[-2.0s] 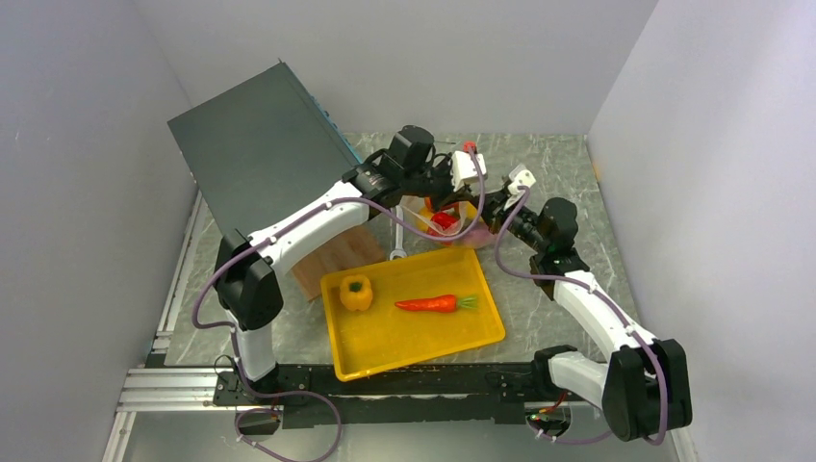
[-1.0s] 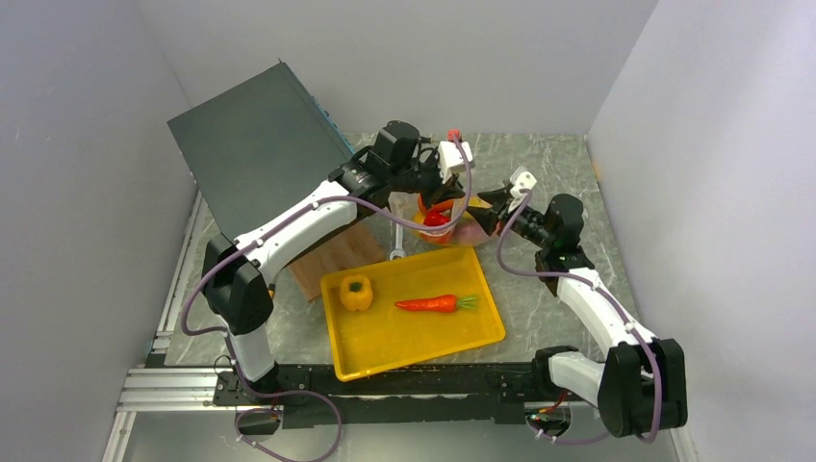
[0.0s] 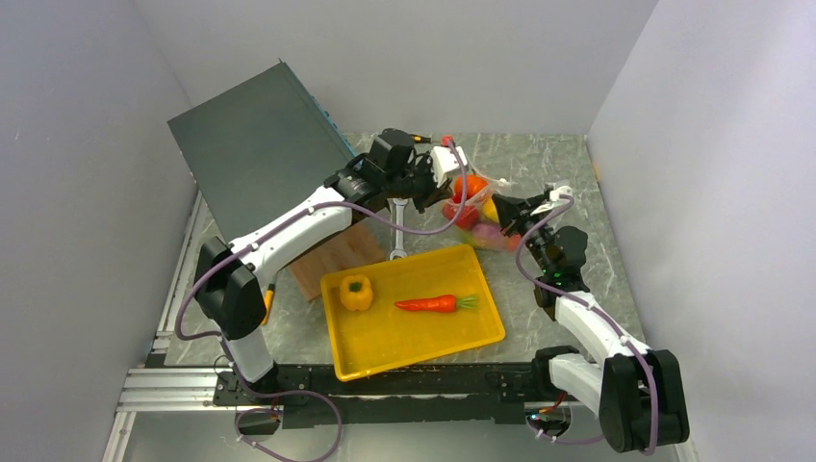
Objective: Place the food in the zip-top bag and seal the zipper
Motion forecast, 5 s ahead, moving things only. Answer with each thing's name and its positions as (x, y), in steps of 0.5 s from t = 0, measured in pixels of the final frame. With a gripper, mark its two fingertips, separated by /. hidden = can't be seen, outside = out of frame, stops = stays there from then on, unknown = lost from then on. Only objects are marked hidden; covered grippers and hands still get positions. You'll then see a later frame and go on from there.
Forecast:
polka-dot zip-top bag of toy food: (481, 214) (483, 222) (452, 221) (467, 222) (473, 221) (464, 217) (460, 219) stops
robot's left gripper: (451, 193)/(451, 195) (461, 169)/(471, 206) (466, 175)/(469, 213) (472, 186)/(474, 206) (480, 199)/(480, 199) (470, 193)/(470, 193) (467, 196)/(467, 196) (466, 175)/(470, 199) (473, 181)/(474, 189) (477, 187)/(478, 198) (476, 185)/(477, 195)
robot's right gripper: (494, 194)/(494, 194) (478, 203)/(478, 203) (471, 208)/(472, 208) (477, 201)/(477, 201) (483, 199)/(483, 198) (476, 190)/(484, 180) (473, 189)/(474, 188) (471, 197)/(471, 197) stops

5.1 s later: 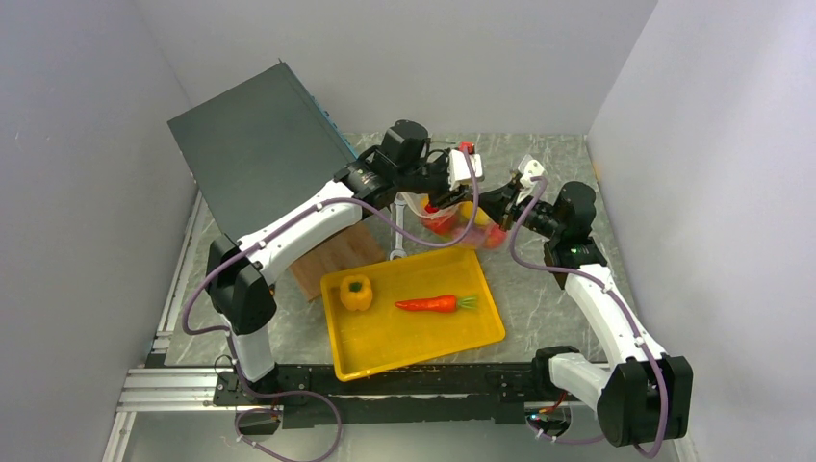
robot's left gripper: (472, 183)/(474, 199) (470, 190)/(471, 199) (472, 188)/(473, 203) (472, 197)/(472, 197) (469, 201)/(469, 201) (459, 199)/(459, 199) (459, 186)/(459, 186) (453, 186)/(453, 186) (458, 189)/(458, 189) (467, 199)/(467, 199) (468, 202)/(468, 202)
robot's right gripper: (471, 197)/(471, 197) (471, 196)/(471, 196) (470, 197)/(470, 197) (471, 198)/(471, 197) (478, 203)/(478, 203) (496, 197)/(496, 197) (480, 190)/(509, 185) (490, 185)/(516, 207) (493, 177)/(504, 205) (491, 176)/(498, 199) (491, 189)/(491, 190)

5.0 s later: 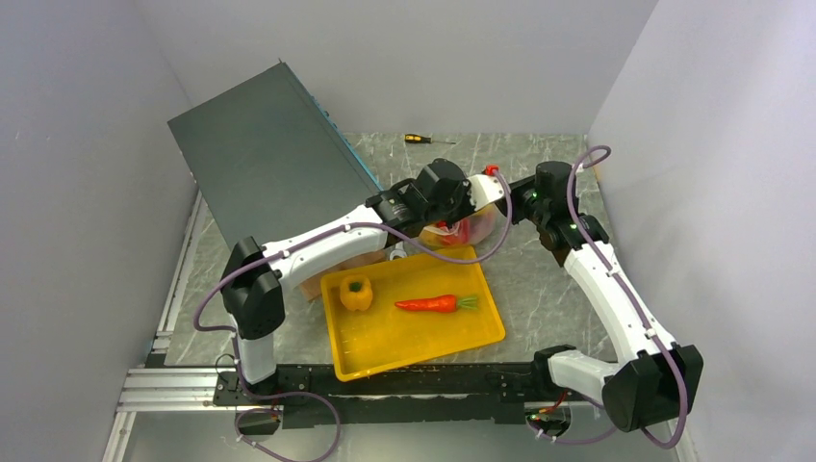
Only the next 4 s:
polka-dot zip-top bag of toy food: (459, 223) (463, 224) (473, 221) (490, 212) (506, 189) (512, 168) (509, 205) stops
robot's left gripper: (468, 202)/(468, 202) (467, 211)/(467, 211) (463, 212)/(463, 212) (448, 222)/(448, 222) (435, 200)/(447, 234) (371, 147)/(405, 191) (312, 200)/(340, 234) (233, 221)/(262, 242) (196, 202)/(225, 228)
robot's right gripper: (491, 190)/(491, 190) (510, 194)/(510, 195) (527, 188)/(527, 188) (548, 183)/(548, 183) (545, 141)/(545, 141) (522, 99)/(522, 99) (565, 214)/(566, 215) (573, 196)/(599, 224) (558, 170)/(593, 183)

